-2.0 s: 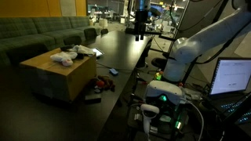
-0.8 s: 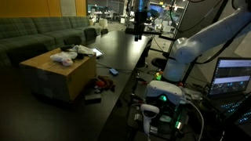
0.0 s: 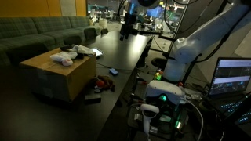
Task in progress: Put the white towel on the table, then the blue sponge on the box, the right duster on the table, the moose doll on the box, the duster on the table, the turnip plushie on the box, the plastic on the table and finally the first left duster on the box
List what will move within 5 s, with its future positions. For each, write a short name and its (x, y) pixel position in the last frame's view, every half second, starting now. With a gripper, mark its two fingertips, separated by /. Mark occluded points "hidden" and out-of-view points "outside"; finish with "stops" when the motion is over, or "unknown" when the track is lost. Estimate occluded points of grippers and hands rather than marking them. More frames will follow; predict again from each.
white towel: (83, 51) (83, 51) (83, 51) (83, 51) (83, 51) (83, 51) (83, 51) (82, 51) (86, 50) (94, 48) (100, 54)
gripper: (126, 39)/(121, 41) (111, 45)/(106, 47) (100, 44)/(94, 47) (94, 45)/(87, 48) (90, 48)/(84, 51) (89, 49)/(84, 52) (89, 51)/(84, 54) (88, 51)/(86, 53) (89, 49)/(89, 50) (99, 43)/(98, 44) (110, 47)/(109, 47)

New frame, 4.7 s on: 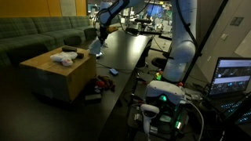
white towel: (96, 47) (102, 57) (107, 67) (107, 73) (106, 77) (102, 80) (99, 84) (100, 82) (101, 79) (102, 79) (103, 78)
brown moose doll: (105, 83) (105, 83) (105, 83) (105, 83) (105, 83) (103, 87) (100, 92) stops
red turnip plushie: (99, 84) (99, 84) (99, 84) (99, 84) (99, 84) (96, 88) (92, 94) stops
black duster: (93, 99) (93, 99) (93, 99) (93, 99) (93, 99) (93, 99) (91, 103) stops
gripper: (103, 43)/(102, 44) (112, 51)/(111, 51) (112, 62)/(112, 62) (111, 69)/(110, 70) (110, 75)/(109, 76) (106, 81)/(105, 82) (102, 84)/(101, 85) (104, 80)/(104, 81) (106, 75)/(105, 76) (107, 74)/(106, 75) (111, 69)/(106, 72)

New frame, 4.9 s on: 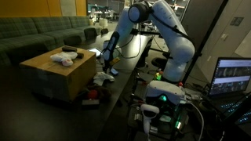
blue sponge: (114, 72) (114, 72) (114, 72) (114, 72) (114, 72) (114, 72) (114, 72) (113, 72) (112, 71) (112, 67) (110, 60)
gripper: (110, 70)/(106, 73) (114, 68)/(109, 71) (116, 69)/(111, 71) (117, 70)/(111, 72) (117, 71)/(111, 73) (117, 71)/(111, 73) (116, 72)/(111, 73) (114, 71)/(111, 73) (113, 71)/(110, 72) (113, 67)/(110, 68) (111, 59)/(109, 61)

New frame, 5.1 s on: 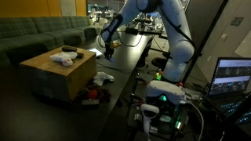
blue sponge: (110, 59) (101, 55) (93, 52) (88, 52) (85, 52) stops
gripper: (111, 58)/(109, 59) (102, 50)/(99, 51) (93, 50)/(90, 51) (89, 51)/(86, 53) (86, 50)/(83, 51) (86, 45)/(79, 49) (82, 44)/(74, 48) (79, 46)/(72, 49) (79, 48)/(72, 51) (76, 50)/(70, 53) (75, 51)/(71, 53)

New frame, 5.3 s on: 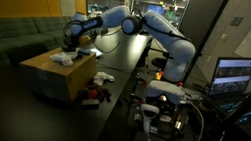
black duster: (69, 49) (69, 42) (78, 41) (94, 45) (109, 59) (114, 72) (112, 79) (111, 84) stops
gripper: (75, 50)/(71, 52) (74, 43)/(71, 45) (84, 42)/(80, 43) (99, 45)/(96, 47) (115, 56)/(113, 58) (121, 70)/(119, 72) (117, 78)/(116, 81) (115, 80)/(113, 83) (112, 77)/(108, 82) (107, 81)/(104, 86) (105, 85)/(103, 89)

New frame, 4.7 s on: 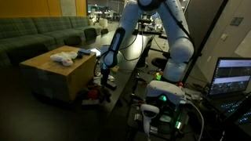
brown moose doll: (100, 92) (100, 92) (100, 92) (100, 92) (100, 92) (99, 90) (98, 87) (99, 77) (100, 66) (99, 55) (90, 44)
gripper: (106, 83)/(103, 88) (105, 85)/(103, 90) (105, 87)/(102, 93) (105, 89)/(104, 93) (105, 89)/(105, 90) (105, 88)/(104, 89) (103, 82)/(103, 83) (102, 72)/(102, 73) (105, 63)/(105, 63) (106, 52)/(105, 52) (97, 43)/(97, 43)

